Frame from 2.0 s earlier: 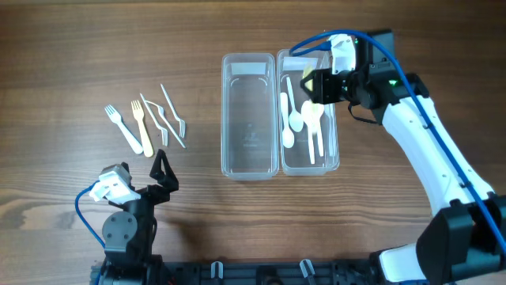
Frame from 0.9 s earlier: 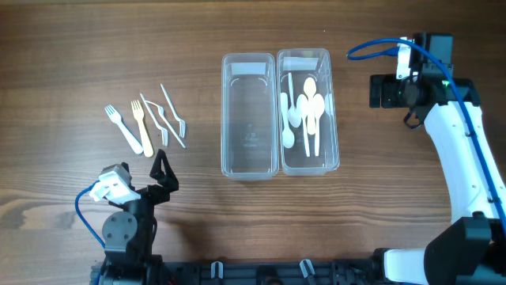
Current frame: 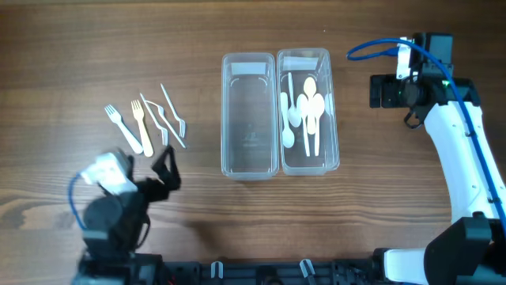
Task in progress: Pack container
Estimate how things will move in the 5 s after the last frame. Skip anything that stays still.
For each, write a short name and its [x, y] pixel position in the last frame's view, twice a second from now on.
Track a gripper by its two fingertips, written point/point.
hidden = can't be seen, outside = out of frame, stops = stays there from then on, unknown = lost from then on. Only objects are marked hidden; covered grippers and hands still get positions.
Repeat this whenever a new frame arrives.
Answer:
robot's left gripper: [132, 156]/[169, 146] [123, 105]/[164, 86] [142, 126]/[159, 118] [138, 128]/[154, 119] [146, 128]/[159, 120] [153, 130]/[163, 123] [154, 130]/[164, 125] [157, 132]/[163, 129] [156, 130]/[163, 126] [160, 129]/[160, 129] [160, 132]/[160, 132]

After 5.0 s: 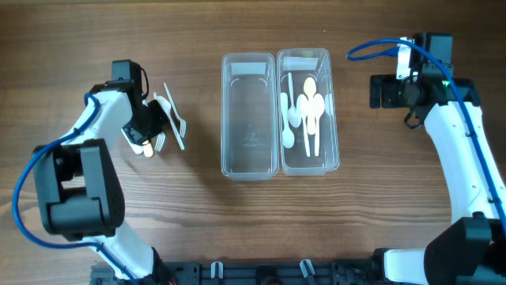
white plastic fork: [159, 122] [173, 83] [233, 89] [247, 111] [247, 116] stops
white plastic fork: [171, 120] [171, 120] [171, 120] [171, 120] [171, 120] [171, 120] [171, 120] [171, 120] [171, 119] [170, 116] [213, 91]
robot's left gripper: [160, 132]/[160, 132] [159, 91]/[159, 91] [241, 101]/[242, 101] [238, 108]/[254, 106] [178, 96]/[192, 91] [154, 107]/[163, 103] [159, 111]/[167, 107] [161, 111]/[169, 107] [165, 115]/[171, 113] [167, 115]/[168, 115] [200, 69]/[203, 68]

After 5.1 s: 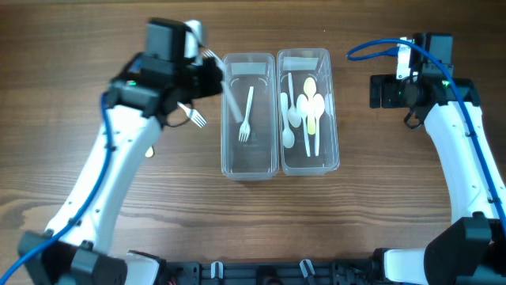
white plastic fork: [224, 85] [265, 105] stops
robot's left gripper: [217, 75]/[221, 75] [239, 95]/[264, 94] [197, 86]/[214, 81] [190, 102]/[210, 90] [187, 117]/[203, 103] [185, 124]/[199, 110] [186, 123]/[200, 109] [188, 122]/[195, 115] [168, 101]/[173, 95] [173, 116]/[191, 100] [181, 123]/[197, 111]

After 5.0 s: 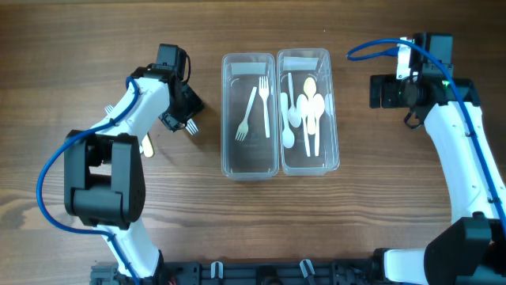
white plastic fork: [182, 110] [182, 110] [182, 110] [184, 108] [209, 96] [234, 103] [256, 115] [260, 119] stops
robot's left gripper: [181, 123]/[197, 111] [181, 126]/[197, 114] [186, 123]/[191, 119] [179, 118]/[185, 113] [205, 99]/[213, 97] [234, 111]/[243, 111] [226, 109]/[249, 107] [150, 114]/[173, 104] [132, 120]/[155, 109] [137, 126]/[159, 117] [134, 122]/[155, 113]

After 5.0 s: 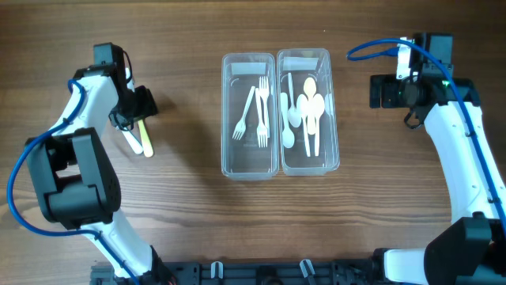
pale yellow plastic fork: [142, 128] [143, 128] [152, 121] [198, 89] [243, 119] [246, 136] stops
light blue plastic fork: [123, 129] [123, 129] [123, 129] [123, 129] [123, 129] [123, 129] [123, 129] [123, 129] [121, 130] [121, 131] [124, 119]
robot's left gripper: [134, 122]/[155, 113] [143, 124]/[151, 121] [152, 122]/[153, 122] [200, 83]/[200, 83] [248, 105]/[252, 105] [226, 99]/[247, 95] [117, 117]/[138, 101] [99, 133]/[113, 117] [113, 141]/[124, 126] [120, 130]/[121, 129] [123, 125]/[124, 124]

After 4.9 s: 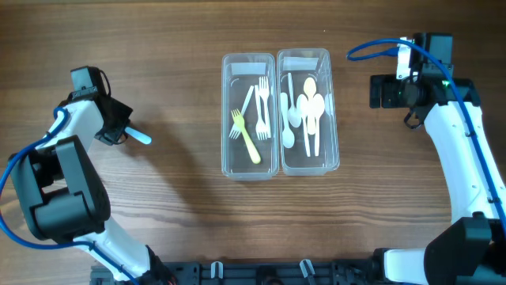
light blue plastic fork: [123, 128] [126, 81] [203, 92] [233, 118] [244, 130] stops
robot's left gripper: [123, 127]/[124, 126] [128, 77]/[128, 76] [228, 91]/[228, 91] [245, 104]/[248, 104] [230, 95]/[262, 94] [148, 96]/[183, 81] [142, 96]/[176, 81] stops
robot's right gripper: [375, 89]/[417, 87] [375, 89]/[417, 87] [375, 89]/[417, 87] [375, 89]/[417, 87] [375, 89]/[417, 87] [375, 89]/[417, 87] [375, 89]/[417, 87] [375, 89]/[417, 87] [403, 72]/[457, 72] [462, 116]/outside [464, 169]/outside

